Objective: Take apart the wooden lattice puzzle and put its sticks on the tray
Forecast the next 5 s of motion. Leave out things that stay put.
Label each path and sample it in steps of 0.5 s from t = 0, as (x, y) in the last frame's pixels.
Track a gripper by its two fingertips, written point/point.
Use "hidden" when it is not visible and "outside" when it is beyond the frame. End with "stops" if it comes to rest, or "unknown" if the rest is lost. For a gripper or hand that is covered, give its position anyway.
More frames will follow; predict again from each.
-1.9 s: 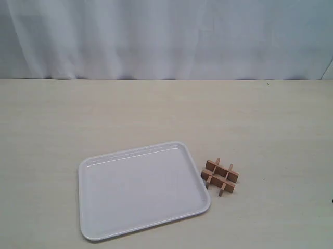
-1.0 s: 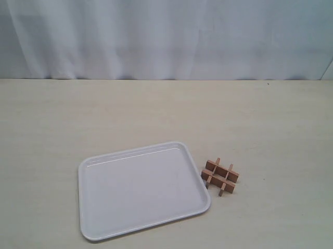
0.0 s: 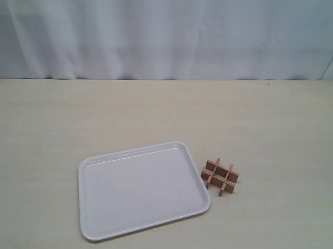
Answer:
notched wooden stick: (222, 171) (222, 171) (222, 171) (222, 171) (222, 171) (222, 171) (222, 168) (217, 161) (172, 136) (139, 148) (134, 164)
robot's right gripper: outside (264, 109)/(266, 108) (252, 181)/(253, 179) (243, 180)/(251, 170) (239, 182)/(248, 172) (236, 186)/(243, 176) (237, 183)/(239, 181) (239, 176)/(241, 173) (208, 135)/(209, 132) (142, 166)/(143, 163) (153, 171)/(154, 169)

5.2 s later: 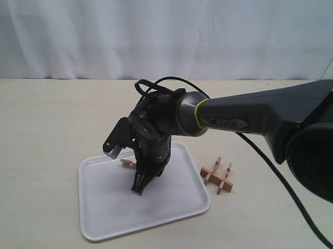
notched wooden stick: (216, 179) (216, 179) (216, 179) (216, 179) (216, 179) (216, 179) (216, 179) (216, 179) (215, 162) (194, 145) (136, 169)
robot's right gripper: (152, 175)/(155, 167) (145, 168)/(157, 143) (153, 135)/(170, 108) (247, 153)/(269, 135) (251, 206)/(266, 183) (232, 211)/(245, 187) (227, 206)/(239, 186) (228, 194)/(232, 187) (230, 183)/(231, 180) (210, 156)/(212, 154) (140, 187)/(141, 184)

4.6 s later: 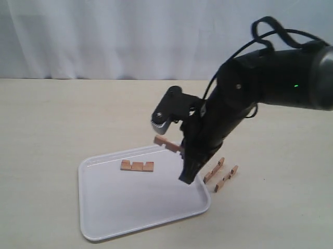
notched wooden stick: (171, 146) (123, 178) (113, 192) (113, 197) stops
robot's right gripper: (186, 159)/(187, 156) (134, 190)/(135, 187) (127, 194)/(130, 184) (147, 149)/(158, 131) (228, 154)/(244, 145) (233, 164)/(252, 161) (227, 168)/(247, 167) (222, 162)/(241, 162) (223, 166)/(242, 165) (225, 173)/(243, 173) (232, 164)/(235, 164)

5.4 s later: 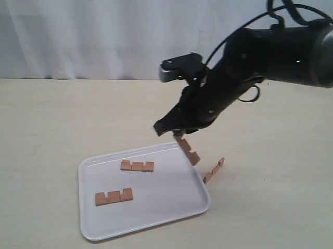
notched wooden stick: (186, 148) (148, 175) (140, 187) (137, 185) stops
notched wooden stick: (214, 171) (214, 171) (214, 171) (214, 171) (214, 171) (214, 171) (214, 171) (215, 172) (218, 176) stops
robot's right gripper: (174, 133)/(176, 132) (127, 179)/(129, 176) (120, 179)/(124, 174) (101, 150)/(127, 121) (194, 122)/(224, 104) (203, 168)/(237, 172) (195, 163)/(228, 171) (207, 167)/(232, 168) (221, 159)/(223, 159) (214, 168)/(237, 167) (210, 172)/(233, 173)

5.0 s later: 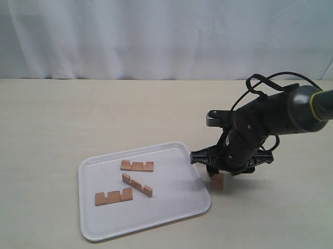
notched wooden stick: (217, 176) (226, 174) (213, 175) (195, 176) (177, 177) (173, 177) stops
robot's right gripper: (210, 172)/(233, 173) (215, 172)/(228, 171) (171, 156)/(183, 151) (164, 172)/(178, 167) (175, 138)/(189, 131) (281, 141)/(284, 140) outside outside outside outside outside

